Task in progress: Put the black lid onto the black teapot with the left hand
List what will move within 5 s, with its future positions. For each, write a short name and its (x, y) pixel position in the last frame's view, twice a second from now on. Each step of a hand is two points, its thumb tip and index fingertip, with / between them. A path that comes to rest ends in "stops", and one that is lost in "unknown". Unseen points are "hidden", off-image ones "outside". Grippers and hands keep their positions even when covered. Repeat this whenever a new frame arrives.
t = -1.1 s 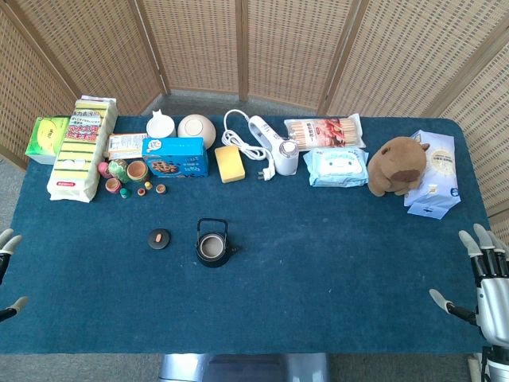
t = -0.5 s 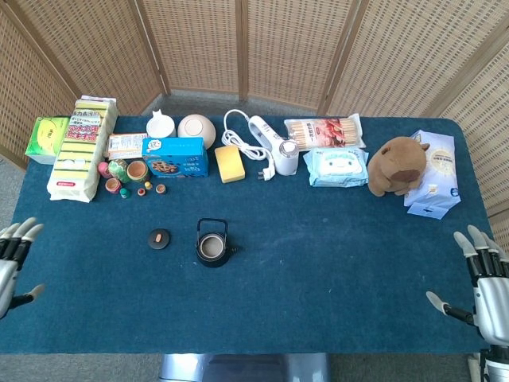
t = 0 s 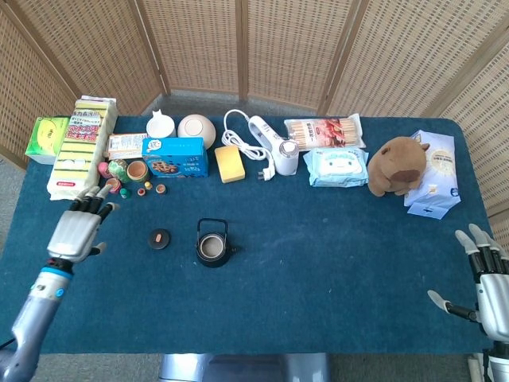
left robot hand: (105, 246)/(118, 206) (133, 242)/(144, 211) (157, 237)/(164, 219) (157, 238)/(166, 218) (157, 240)/(167, 221) (157, 240)/(165, 229) (156, 238)/(163, 230) (153, 233)/(161, 225) (167, 236)/(177, 228) (195, 244)/(205, 240) (207, 246)/(217, 242)

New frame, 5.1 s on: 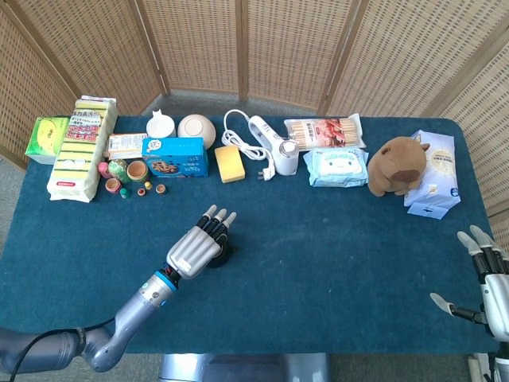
left robot hand: (209, 247)/(220, 242) (212, 247)/(223, 242) (213, 247)/(226, 240) (213, 247)/(229, 235) (214, 245)/(234, 227) (218, 241)/(241, 219) (223, 242)/(246, 219) (223, 242)/(247, 219) (219, 239)/(243, 212) (187, 231)/(210, 186) (116, 231)/(127, 174)

